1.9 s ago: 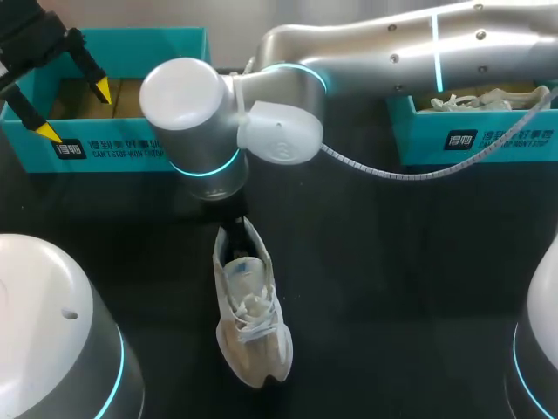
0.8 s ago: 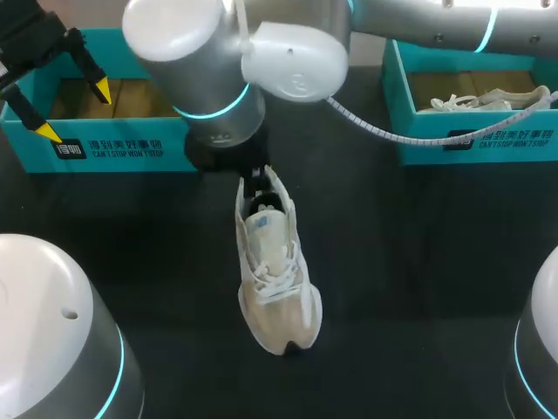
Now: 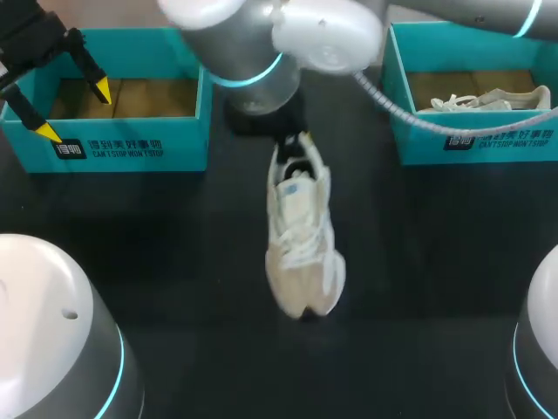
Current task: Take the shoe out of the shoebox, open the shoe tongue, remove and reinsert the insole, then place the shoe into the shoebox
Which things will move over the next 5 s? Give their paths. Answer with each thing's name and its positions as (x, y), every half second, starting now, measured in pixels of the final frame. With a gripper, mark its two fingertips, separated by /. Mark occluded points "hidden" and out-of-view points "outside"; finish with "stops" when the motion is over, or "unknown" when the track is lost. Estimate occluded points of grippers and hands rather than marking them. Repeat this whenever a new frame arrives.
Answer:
white and beige sneaker: (303, 231) (359, 179) (374, 164) (415, 92) (431, 78) (465, 46) (493, 19) (507, 13) (517, 15) (494, 19) (473, 19)
robot's right gripper: (300, 149)/(301, 141) (353, 99)/(354, 91) (365, 81)/(366, 72) (407, 8)/outside (419, 1)/outside outside outside outside outside outside outside

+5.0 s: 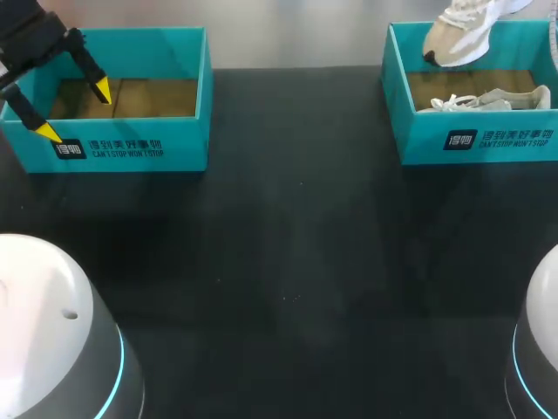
white and beige sneaker: (473, 19) (477, 19) (481, 20) (486, 22) (487, 29) (488, 36) (486, 41) (485, 48) (484, 56) (480, 63) (478, 65)
robot's right gripper: outside outside outside outside (556, 9)/outside (556, 13)/outside (554, 22)/outside (549, 33)/(556, 32) (549, 44)/(556, 43) (542, 54)/(549, 53) (540, 58)/(547, 58)

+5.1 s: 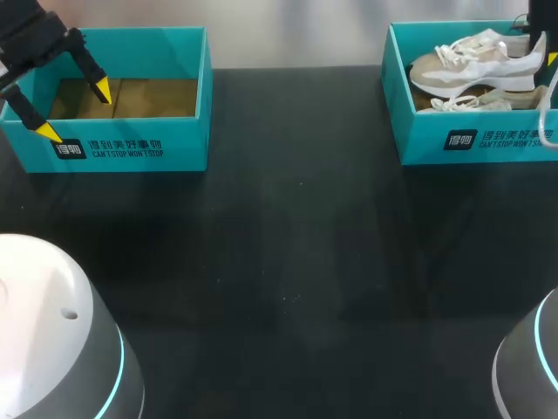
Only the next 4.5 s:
white and beige sneaker: (478, 65) (476, 70) (477, 74) stops
robot's left gripper: (103, 98)/(59, 133) (103, 98)/(59, 133) (103, 98)/(59, 133) (103, 98)/(59, 133) (103, 98)/(59, 133) (103, 98)/(59, 133) (103, 92)/(61, 128) (73, 78)/(51, 114) (59, 80)/(64, 110) (55, 84)/(84, 104)
robot's right gripper: (540, 58)/(547, 57) (534, 62)/(541, 61) (534, 70)/(541, 70) (533, 75)/(540, 75) (530, 75)/(540, 75) (513, 67)/(552, 65) (514, 49)/(556, 49) (510, 63)/(554, 65) (512, 74)/(556, 77) (512, 75)/outside

